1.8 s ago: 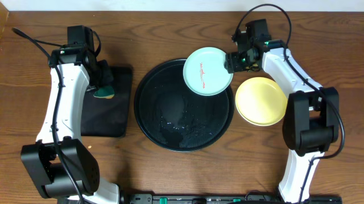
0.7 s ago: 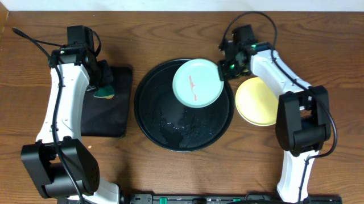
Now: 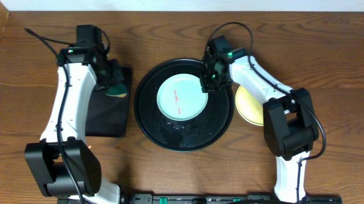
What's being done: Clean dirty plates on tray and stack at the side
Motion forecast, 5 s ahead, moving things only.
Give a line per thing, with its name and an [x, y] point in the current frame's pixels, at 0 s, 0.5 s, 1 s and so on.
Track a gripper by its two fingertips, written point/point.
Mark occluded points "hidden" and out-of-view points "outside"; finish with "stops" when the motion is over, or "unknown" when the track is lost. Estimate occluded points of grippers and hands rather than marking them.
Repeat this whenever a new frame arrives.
green and yellow sponge: [116, 88] [135, 88] [158, 92] [166, 101] [179, 107] [176, 107] [182, 104] [175, 101] [173, 100] [173, 99] [172, 102]
robot's left gripper: [112, 81]/[114, 80] [133, 80]/[135, 79] [156, 84]/[158, 84] [164, 96]/[166, 96] [179, 101]/[181, 101] [173, 102]/[174, 101] [183, 98]/[184, 98] [170, 94]/[171, 93] [173, 104]/[174, 104] [177, 93]/[178, 93] [165, 97]/[166, 97]

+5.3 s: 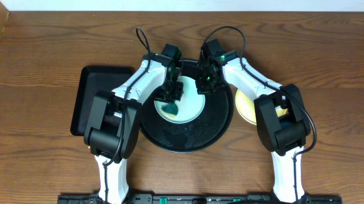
mint green plate: [180, 99] [179, 99] [179, 99] [180, 95] [180, 86] [180, 84] [181, 85] [179, 90] [230, 77] [260, 86] [261, 99]
green and yellow sponge: [170, 108] [172, 98] [145, 83] [117, 83] [110, 86] stops
robot's left gripper: [174, 102]/[175, 102] [171, 89]/[173, 90] [138, 72]/[139, 72] [108, 77]/[110, 76] [106, 80]/[107, 79] stops
robot's right gripper: [201, 92]/[201, 92] [201, 92]/[201, 92] [201, 92]/[201, 92] [202, 90]/[202, 90] [199, 76]/[199, 76] [192, 75]/[192, 75] [193, 74]/[193, 74] [201, 77]/[201, 77] [257, 69]/[257, 69] [293, 89]/[293, 89] [282, 102]/[292, 106]

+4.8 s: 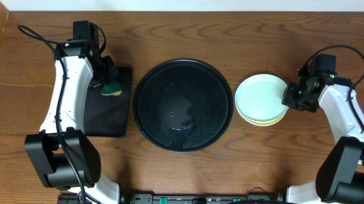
green and yellow sponge: [111, 87] [110, 89] [108, 94] [106, 98] [105, 95] stops
robot's left gripper: [106, 80]/[107, 80] [106, 82]/[108, 81] [105, 89]/[106, 89] [103, 96]/[116, 95] [87, 83]/[108, 81] [72, 75]/[97, 73] stops
robot's right gripper: [288, 102]/[288, 102] [276, 97]/[293, 103] [261, 77]/[286, 81] [257, 78]/[282, 81] [258, 77]/[282, 81] [275, 51]/[309, 52] [289, 72]/[329, 71] [295, 78]/[336, 79] [273, 106]/[307, 103] [265, 117]/[295, 114] [265, 117]/[295, 114]

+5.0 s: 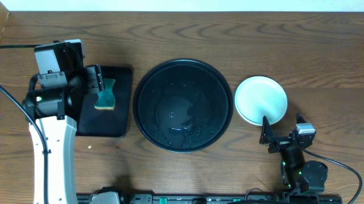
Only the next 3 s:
robot's left gripper: [72, 75]/[97, 73] [72, 75]/[97, 73] [78, 74]/[104, 73] [100, 106]/[124, 107] [102, 116]/[125, 116] stops

